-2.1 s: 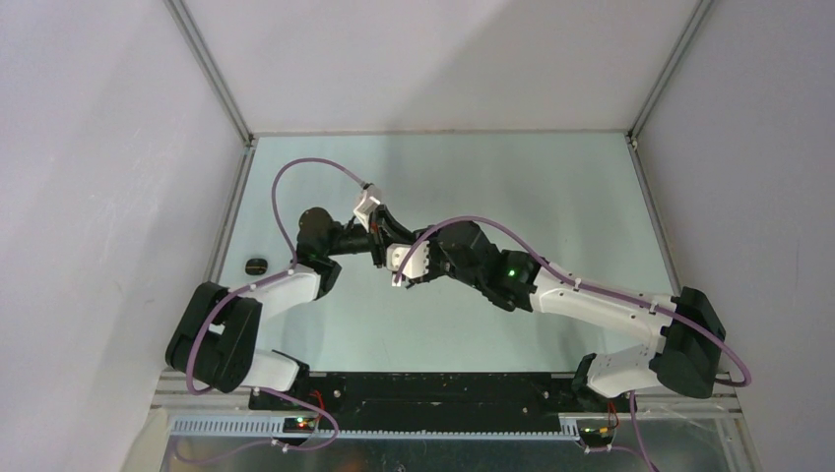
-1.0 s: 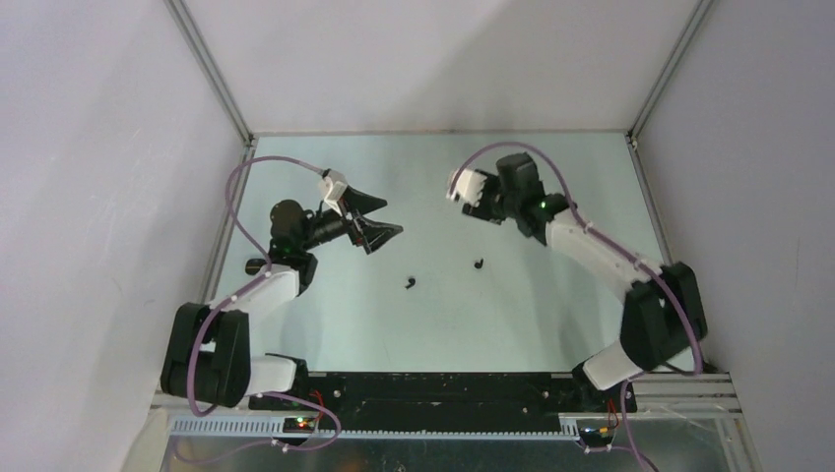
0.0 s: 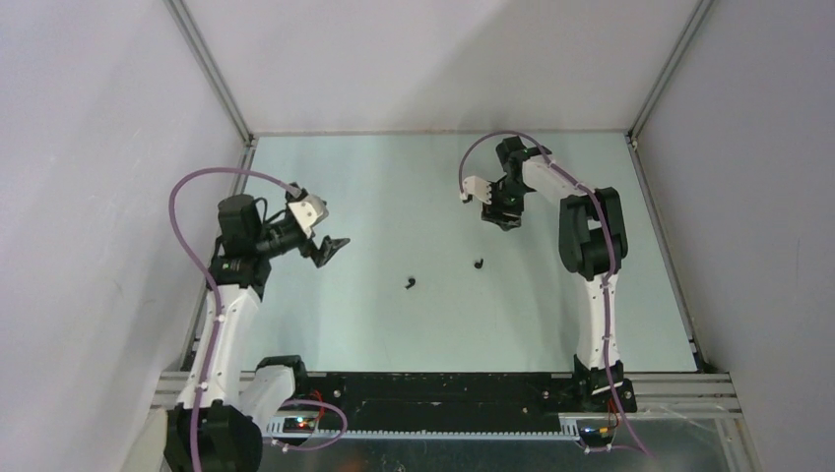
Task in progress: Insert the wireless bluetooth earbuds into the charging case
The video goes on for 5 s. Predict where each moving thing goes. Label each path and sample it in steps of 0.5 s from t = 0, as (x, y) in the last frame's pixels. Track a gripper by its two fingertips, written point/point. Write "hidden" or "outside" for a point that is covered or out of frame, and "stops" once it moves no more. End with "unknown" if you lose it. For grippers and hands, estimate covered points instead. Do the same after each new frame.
black charging case: hidden hidden hidden hidden (256, 266) (258, 267) (287, 260) (349, 241) (411, 223) stops
robot's left gripper: (329, 204)/(350, 238) (305, 220)/(334, 249) (245, 217)/(283, 233) (238, 258)/(271, 274) (235, 251)/(266, 265) (252, 264)/(270, 271) (281, 262)/(293, 270) (378, 217)/(386, 232) (406, 218)/(415, 232) stops
robot's right gripper: (505, 230)/(504, 210) (512, 233)/(512, 204) (522, 204)/(542, 163) (499, 254)/(512, 216) (492, 265)/(502, 224) (486, 270)/(495, 227) (466, 249)/(481, 211) (441, 192)/(455, 187) (421, 206)/(431, 203) (410, 223)/(417, 219) (408, 224)/(413, 221)

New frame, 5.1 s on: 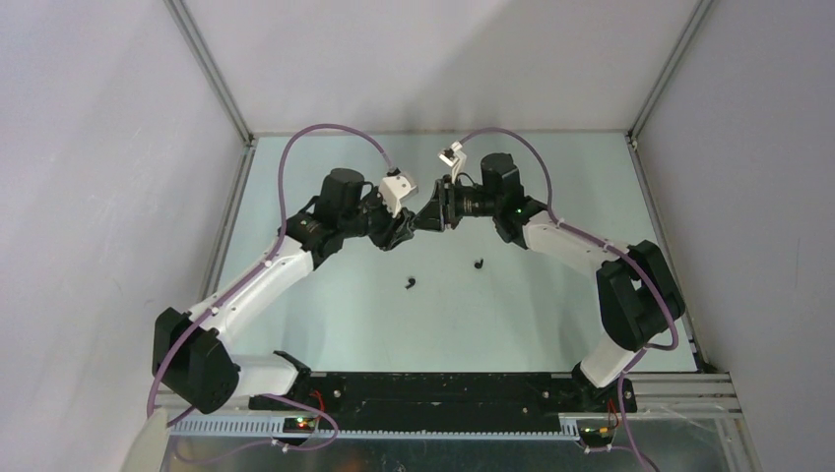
black charging case: (410, 223) (412, 223) (425, 222) (436, 237) (437, 265) (435, 271) (432, 270) (434, 263) (438, 241) (438, 228) (437, 226)
robot's left gripper: (404, 221)/(414, 234) (402, 214)/(422, 244) (393, 204)/(407, 232) (419, 246)/(417, 276) (426, 258)/(421, 284) (429, 264)/(426, 284) (430, 272)/(429, 279) (432, 266)/(432, 273) (436, 239)/(438, 246) (436, 231)/(437, 237) (435, 230)/(437, 236)
robot's right gripper: (408, 224)/(413, 221) (412, 226)/(414, 225) (432, 221)/(434, 218) (443, 236)/(444, 232) (445, 268)/(444, 263) (442, 269)/(440, 265) (437, 269)/(436, 265) (456, 255)/(457, 231) (439, 226)/(441, 206) (449, 220)/(450, 203) (453, 222)/(450, 203)

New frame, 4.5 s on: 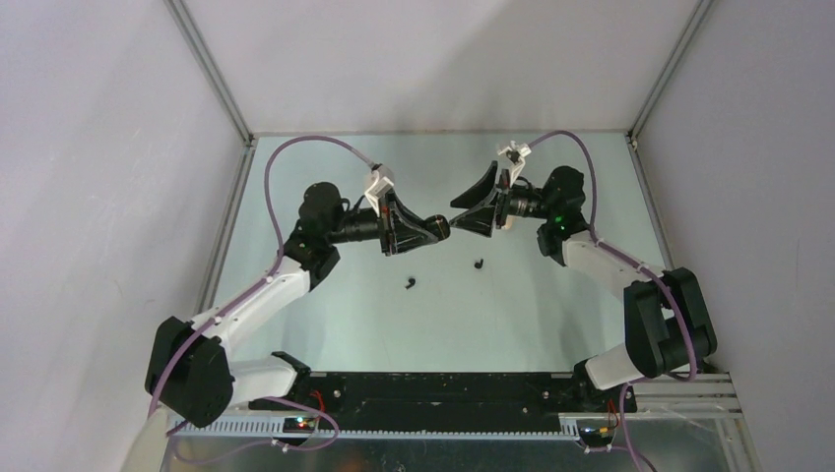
black charging case: (438, 228) (437, 226) (436, 226) (439, 229) (442, 237) (437, 259) (435, 260) (434, 258) (437, 257) stops
robot's left gripper: (436, 231)/(437, 237) (435, 230)/(437, 236) (435, 229)/(437, 235) (434, 227)/(437, 242) (434, 244)/(437, 263) (440, 267)/(440, 279) stops
robot's right gripper: (450, 220)/(451, 202) (453, 222)/(449, 203) (442, 236)/(438, 221) (439, 232)/(438, 227) (449, 237)/(448, 231) (443, 264)/(442, 258) (442, 263)/(441, 257) (440, 259)/(440, 253) (440, 262)/(440, 249) (447, 261)/(449, 228) (453, 257)/(456, 220)

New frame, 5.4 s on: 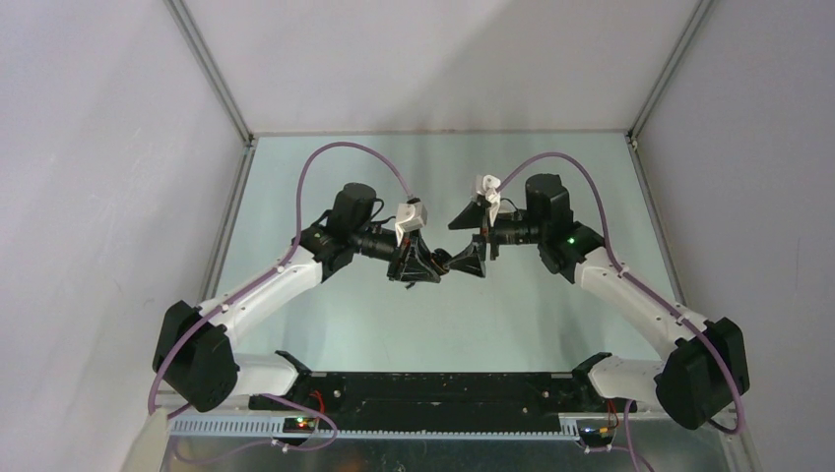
robot's right gripper: (443, 263)/(448, 227) (447, 256)/(454, 221) (457, 257)/(460, 220) (447, 256)/(454, 222) (449, 261)/(453, 227) (471, 242)/(477, 211) (481, 255)/(490, 228) (475, 271)/(479, 245) (476, 271)/(480, 249) (475, 268)/(483, 249) (475, 248)/(486, 230)

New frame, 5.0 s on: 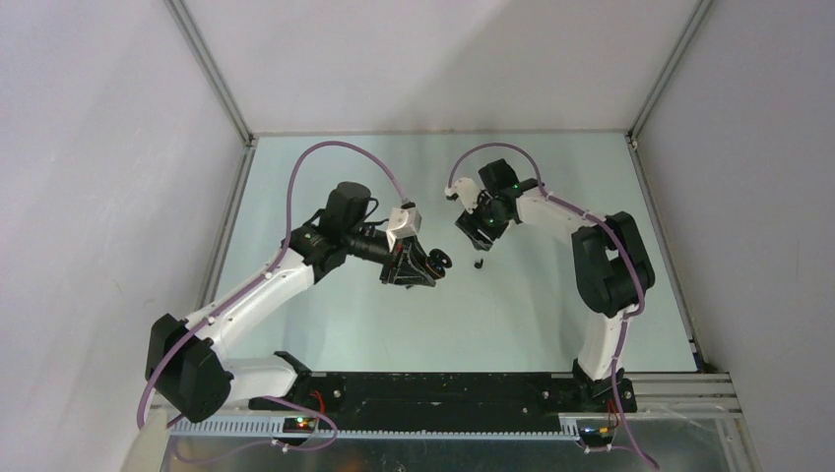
robot's right gripper: (476, 247)/(488, 230) (478, 254)/(488, 236) (485, 266)/(492, 251) (479, 276)/(485, 261) (487, 277)/(491, 260) (481, 262)/(477, 244) (479, 266)/(473, 251) (481, 270)/(474, 258) (480, 271)/(475, 261) stops

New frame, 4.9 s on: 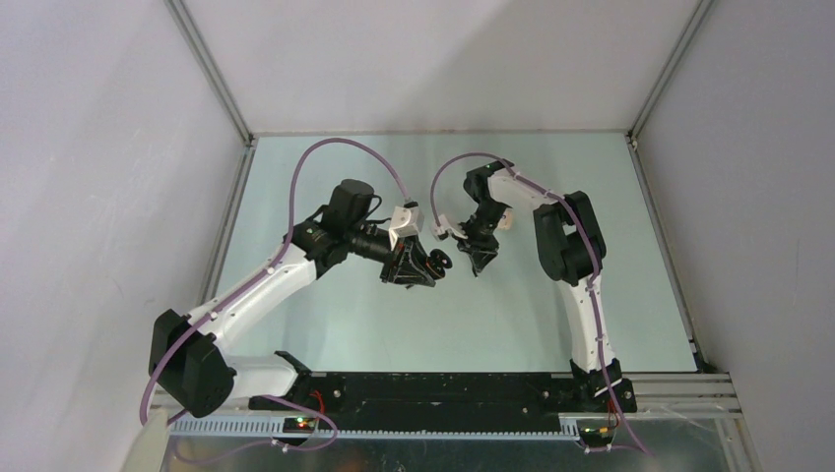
black charging case: (440, 262) (440, 261) (440, 256) (443, 247) (444, 243) (440, 233) (436, 232) stops
black earbud: (475, 270) (476, 269) (485, 240) (491, 196) (477, 200) (452, 223) hidden hidden hidden hidden hidden
robot's left gripper: (438, 275)/(436, 283) (438, 275)/(436, 283) (439, 267)/(438, 276) (444, 260)/(444, 267) (446, 256)/(447, 263) (443, 246)/(445, 252) stops
robot's right gripper: (478, 272)/(474, 266) (476, 269)/(475, 267) (489, 245)/(489, 242) (504, 204)/(506, 201) (482, 198)/(484, 194) (453, 222)/(455, 217) (445, 223)/(447, 219) (443, 222)/(445, 218) (441, 225)/(443, 221) (439, 229)/(441, 225) (432, 240)/(436, 231)

